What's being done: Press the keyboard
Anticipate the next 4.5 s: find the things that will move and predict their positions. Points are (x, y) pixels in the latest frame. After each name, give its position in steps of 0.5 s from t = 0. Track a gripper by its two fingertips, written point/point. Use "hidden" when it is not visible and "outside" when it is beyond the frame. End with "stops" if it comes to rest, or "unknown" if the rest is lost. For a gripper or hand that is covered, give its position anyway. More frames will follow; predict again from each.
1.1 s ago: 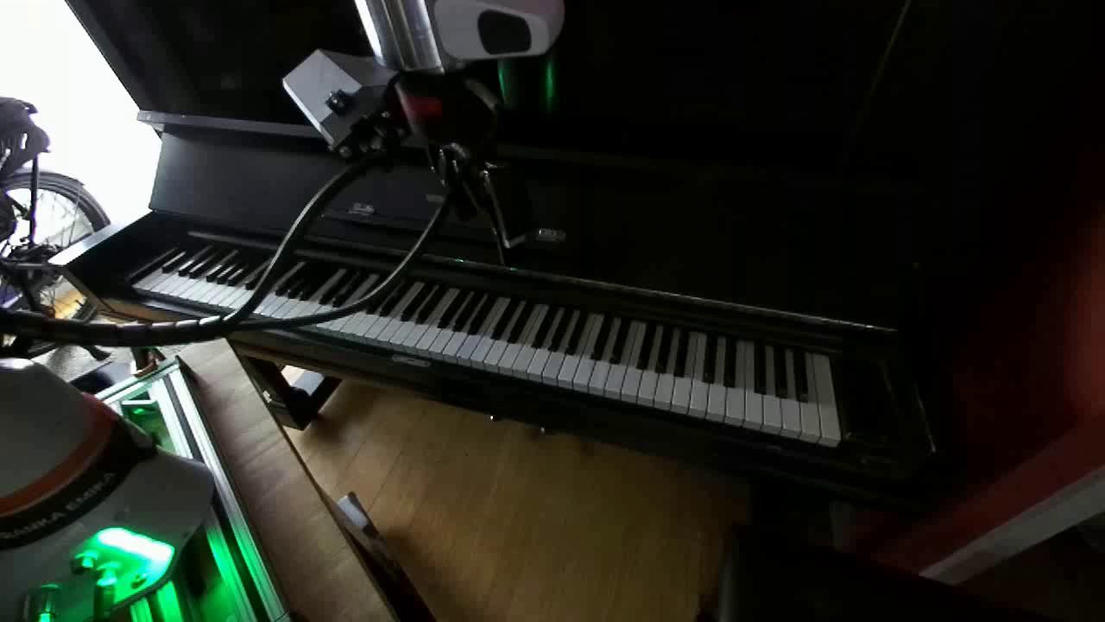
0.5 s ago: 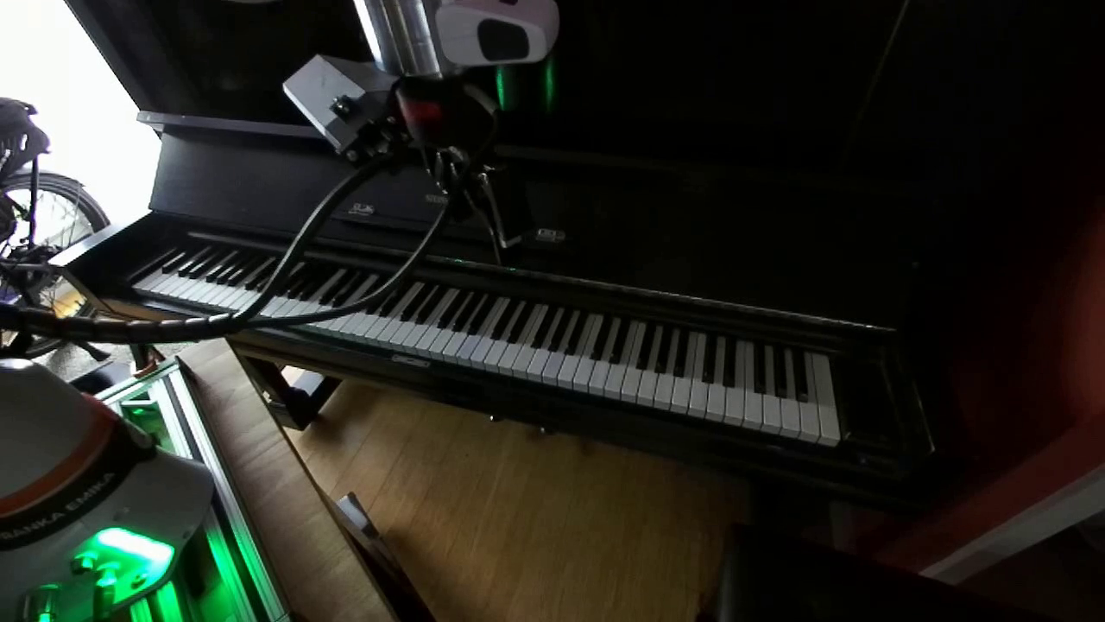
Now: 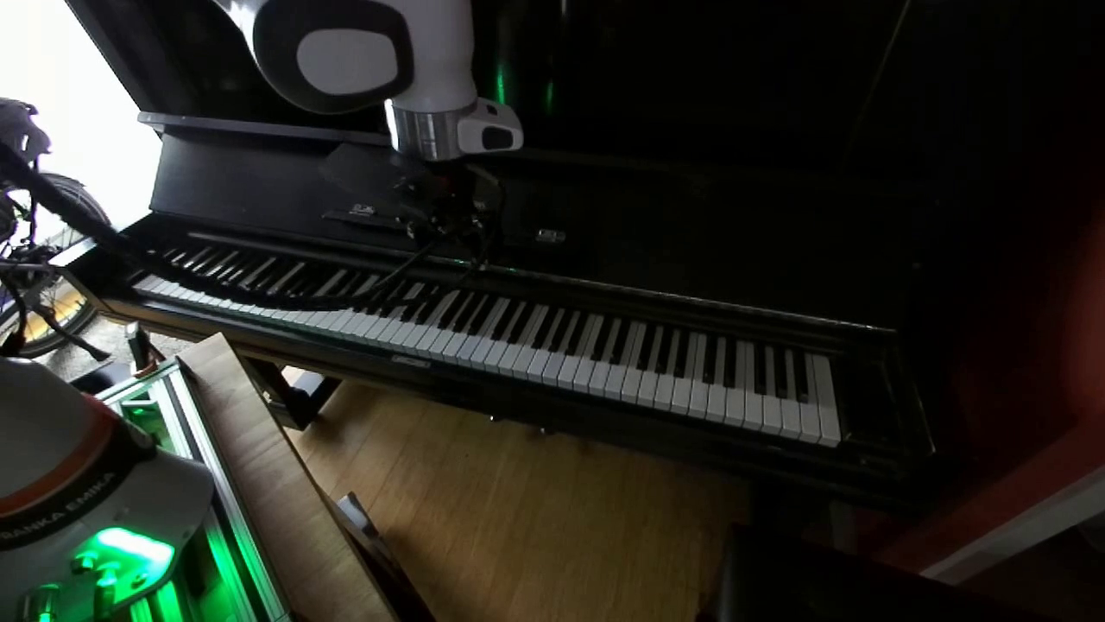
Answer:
gripper: (479, 279)/(427, 254) (477, 303)/(423, 284) (482, 303)/(428, 283) (510, 322)/(476, 310) (509, 316)/(506, 315) (517, 316)/(516, 316) (519, 320)/(519, 320) (525, 318)/(515, 316) (543, 292)/(505, 286) (538, 275)/(488, 264)

